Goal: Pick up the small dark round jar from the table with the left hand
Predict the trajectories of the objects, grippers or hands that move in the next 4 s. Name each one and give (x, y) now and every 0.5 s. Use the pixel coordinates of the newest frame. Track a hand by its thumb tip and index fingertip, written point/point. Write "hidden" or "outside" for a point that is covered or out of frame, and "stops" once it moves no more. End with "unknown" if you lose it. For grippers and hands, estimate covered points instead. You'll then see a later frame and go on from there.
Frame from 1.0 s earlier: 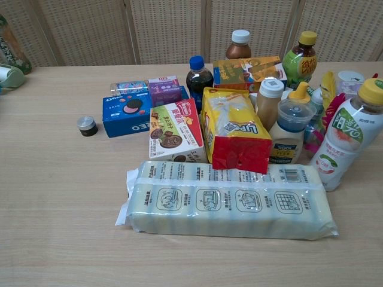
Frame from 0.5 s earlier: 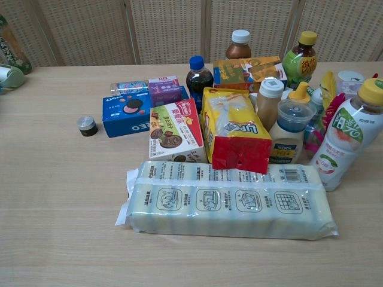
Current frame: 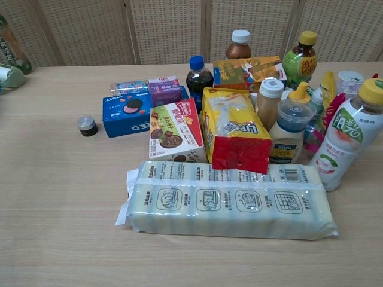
small dark round jar with silver lid: (87, 126) (87, 126) (87, 126) (87, 126) (87, 127) (86, 126) (82, 113) (69, 61) (41, 3)
left robot hand: outside (32, 132)/(48, 100) (67, 134)/(80, 109) (87, 136)/(97, 115) (87, 137)/(93, 119) (87, 135)/(91, 119) (84, 122)/(86, 105) (71, 71)/(73, 53) (42, 11)/(44, 0)

